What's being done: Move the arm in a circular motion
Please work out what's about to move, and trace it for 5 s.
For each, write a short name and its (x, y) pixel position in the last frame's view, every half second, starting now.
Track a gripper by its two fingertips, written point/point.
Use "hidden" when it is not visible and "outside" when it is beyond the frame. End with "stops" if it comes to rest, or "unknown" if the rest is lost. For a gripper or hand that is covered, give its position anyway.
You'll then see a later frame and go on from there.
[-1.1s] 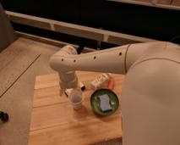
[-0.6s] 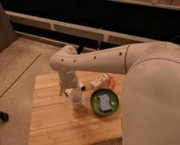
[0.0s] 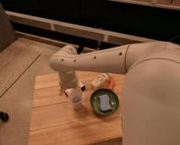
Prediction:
robot's right gripper: (63, 95)/(80, 93) (63, 95)/(80, 93) (63, 95)/(80, 93) (77, 78)/(94, 76) (82, 61)/(98, 58) (66, 64)/(81, 58) (46, 80)/(62, 71) (58, 85)/(75, 78) (80, 74)/(97, 70) (76, 62)/(92, 56) (53, 70)/(69, 63)

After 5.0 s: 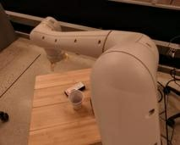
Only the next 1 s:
robot's right gripper: (53, 70)/(69, 63) (47, 87)/(63, 77) (69, 86)/(86, 80)

